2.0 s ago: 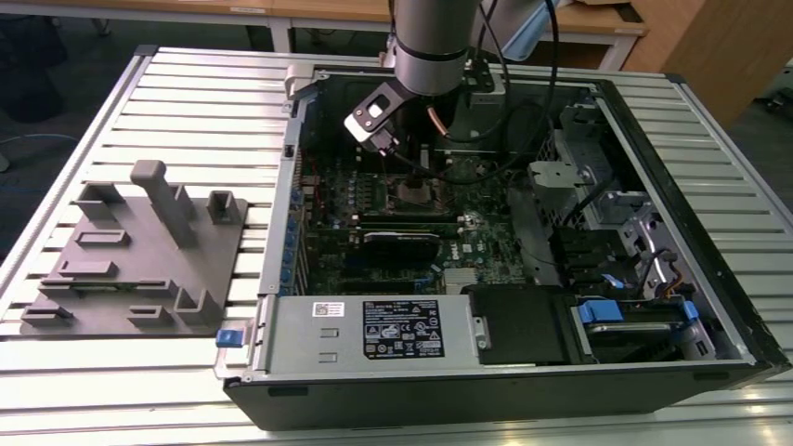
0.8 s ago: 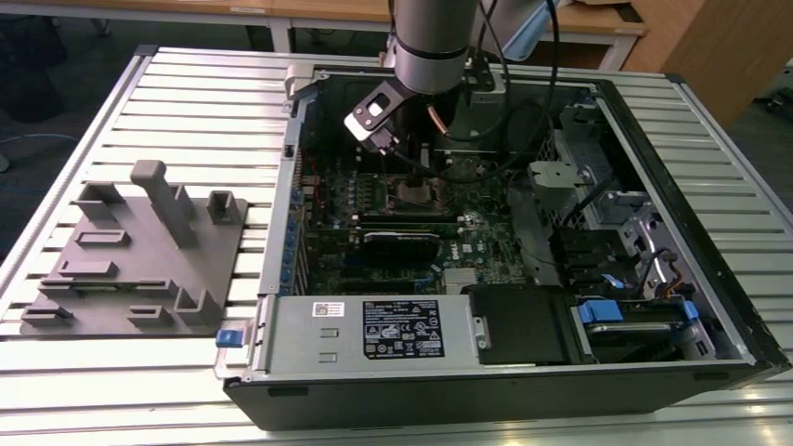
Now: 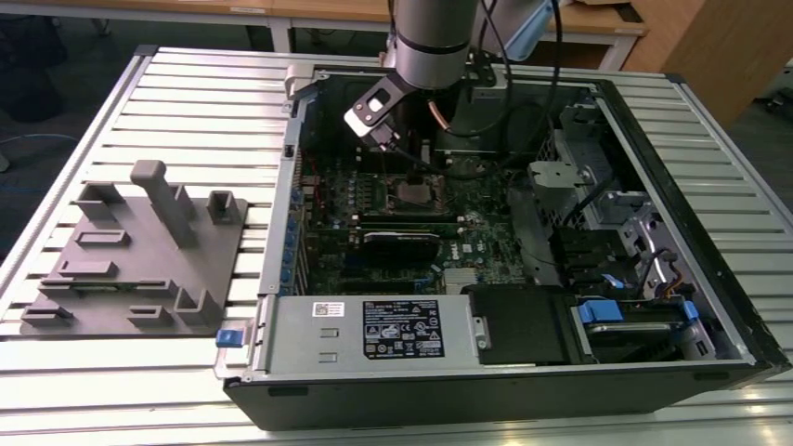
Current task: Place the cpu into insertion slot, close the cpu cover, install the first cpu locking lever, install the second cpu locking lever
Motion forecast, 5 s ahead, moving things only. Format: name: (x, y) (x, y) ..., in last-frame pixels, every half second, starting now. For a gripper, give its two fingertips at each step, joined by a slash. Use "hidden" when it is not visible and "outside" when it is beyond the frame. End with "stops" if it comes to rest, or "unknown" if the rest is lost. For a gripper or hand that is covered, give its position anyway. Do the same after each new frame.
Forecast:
gripper: (414, 184)/(414, 184) (415, 181)/(415, 181) (416, 178)/(416, 177) (416, 177)/(416, 176) (416, 176)/(416, 176) (416, 174)/(416, 174) (416, 173)/(416, 173) (417, 171)/(417, 171) (417, 171)/(417, 170) stops

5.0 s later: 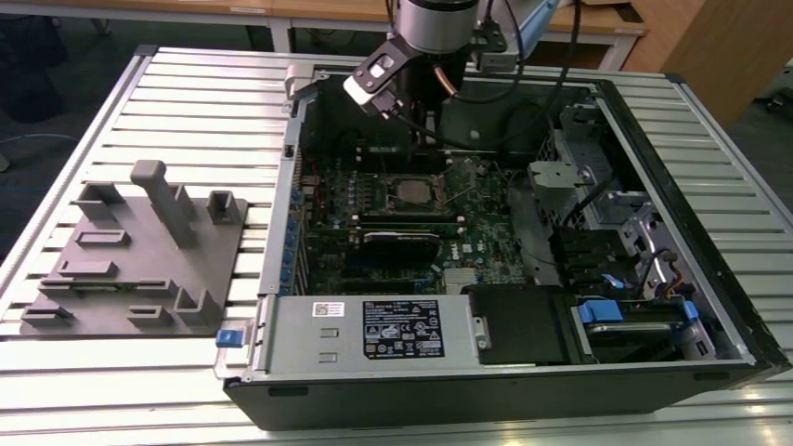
gripper: (418, 165)/(418, 164) (418, 160)/(418, 160) (419, 158)/(419, 157) (419, 158)/(419, 157) (422, 158)/(422, 157) (429, 158)/(429, 158) (438, 158)/(438, 158) (446, 159)/(445, 158) (453, 159)/(453, 158) (461, 159)/(461, 159) (469, 159)/(468, 159)

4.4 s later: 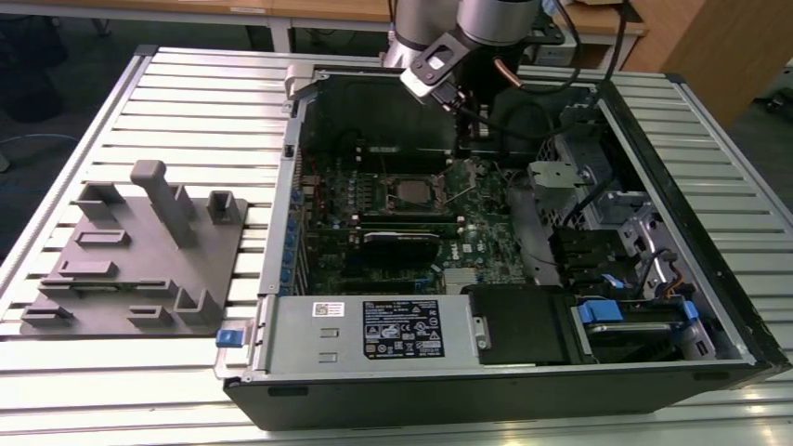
gripper: (460, 159)/(460, 159) (467, 159)/(467, 159) (474, 159)/(474, 159) (480, 159)/(480, 159) (481, 160)/(481, 159) (481, 160)/(481, 160) (481, 161)/(481, 161) (486, 162)/(486, 162) (488, 165)/(488, 165) (487, 169)/(487, 169) (486, 172)/(486, 172)

